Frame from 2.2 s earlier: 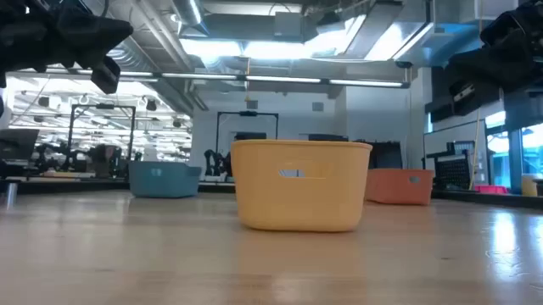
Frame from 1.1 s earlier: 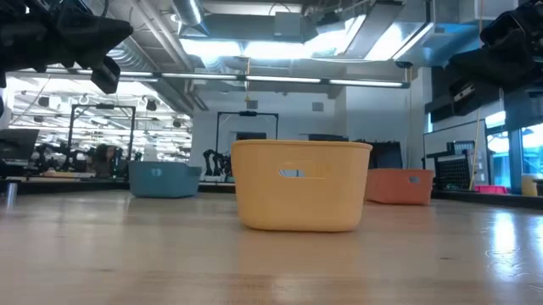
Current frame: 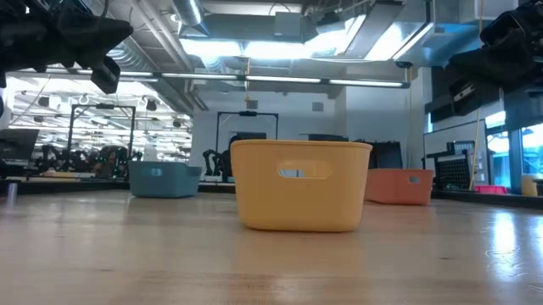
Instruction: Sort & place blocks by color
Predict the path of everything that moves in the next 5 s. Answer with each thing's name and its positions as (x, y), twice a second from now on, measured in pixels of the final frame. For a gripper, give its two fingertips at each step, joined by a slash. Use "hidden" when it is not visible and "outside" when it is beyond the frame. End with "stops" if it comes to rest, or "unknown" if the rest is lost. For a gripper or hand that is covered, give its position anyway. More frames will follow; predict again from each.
robot's left gripper: (132, 30)/(131, 28) (132, 30)/(131, 28) (132, 30)/(131, 28) (132, 30)/(131, 28) (132, 30)/(131, 28) (132, 30)/(131, 28) (132, 30)/(131, 28) (132, 30)/(131, 28) (133, 30)/(132, 28) (139, 18)/(138, 16) outside

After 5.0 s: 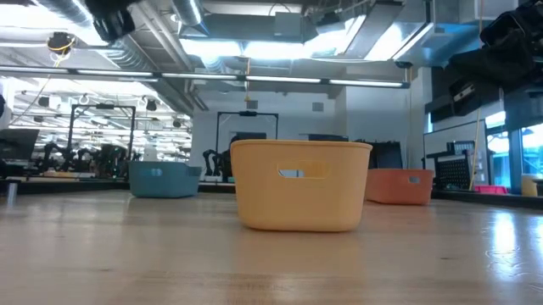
robot's right gripper: (450, 61)/(448, 63) (450, 61)/(448, 63) (450, 61)/(448, 63) (450, 61)/(448, 63) (450, 61)/(448, 63) (450, 61)/(448, 63) (450, 61)/(448, 63) (450, 61)/(448, 63) (450, 61)/(448, 63) outside outside

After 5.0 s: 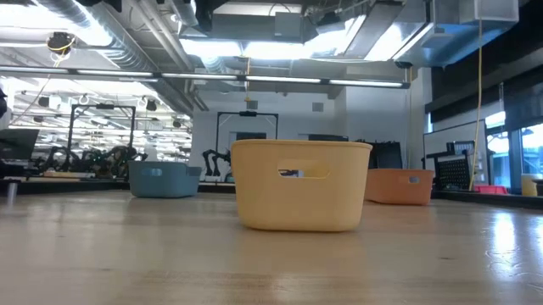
teal block: hidden hidden hidden hidden hidden (265, 52) (196, 119) (181, 169) hidden hidden hidden
robot's left gripper: outside outside outside outside outside (271, 46)/(275, 39) (182, 138)/(188, 137) (173, 174)/(180, 175) (172, 180)/(180, 181) (180, 139)/(189, 137) (236, 6)/outside
robot's right gripper: outside outside outside/(351, 10) outside/(324, 29) outside/(318, 25) outside/(328, 28) outside/(331, 27) outside/(331, 27) outside/(331, 27) outside/(331, 27) outside/(329, 20)

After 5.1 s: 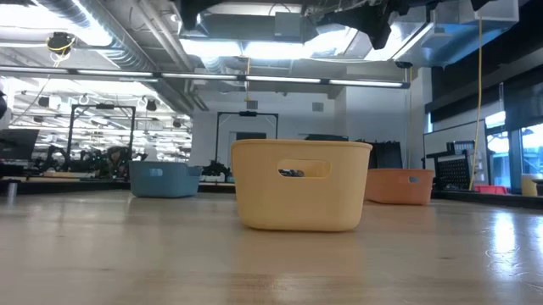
teal cylindrical block: hidden hidden hidden hidden hidden hidden hidden hidden (258, 66) (250, 1) (251, 1)
robot's left gripper: outside outside (266, 74)/(270, 63) (279, 150)/(294, 146) (278, 159)/(297, 156) (279, 177)/(304, 174) (280, 200)/(306, 197) (284, 186)/(293, 186) (264, 83)/(269, 77) outside (258, 6)/outside
robot's right gripper: outside/(329, 19) outside/(328, 19) outside outside outside outside outside outside outside (312, 4)/(311, 20) outside/(284, 7)

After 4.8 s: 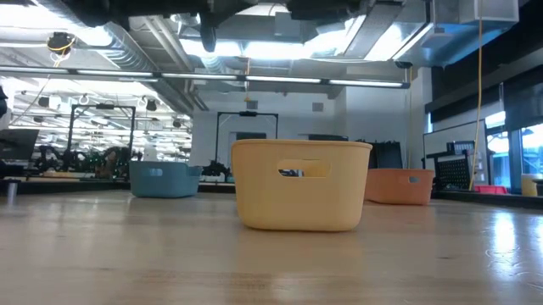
teal cylindrical block: (250, 0) (252, 3) (258, 5) (265, 3) hidden (228, 60) (176, 139) hidden hidden hidden hidden
robot's left gripper: outside (259, 9)/outside (263, 18)/(263, 2) (276, 6)/outside outside (223, 81)/(229, 73) (172, 161)/(179, 161) (169, 187)/(176, 189) (171, 172)/(187, 173) (224, 63)/(235, 47) outside
robot's right gripper: (286, 8)/(290, 16) outside outside/(272, 3) outside outside outside/(338, 10) (379, 27)/(386, 44) (375, 17)/(381, 36) (374, 14)/(380, 33) (374, 10)/(378, 30) outside

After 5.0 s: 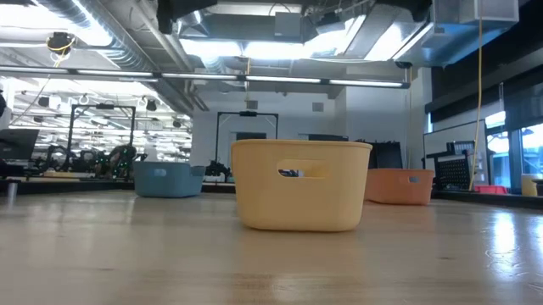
robot's left gripper: outside outside outside outside outside outside outside (213, 6)/outside (217, 14)/(213, 5) (226, 5)/(224, 3) outside
robot's right gripper: outside outside/(425, 14) outside outside outside outside (425, 58)/(444, 79) outside/(295, 4) outside outside outside

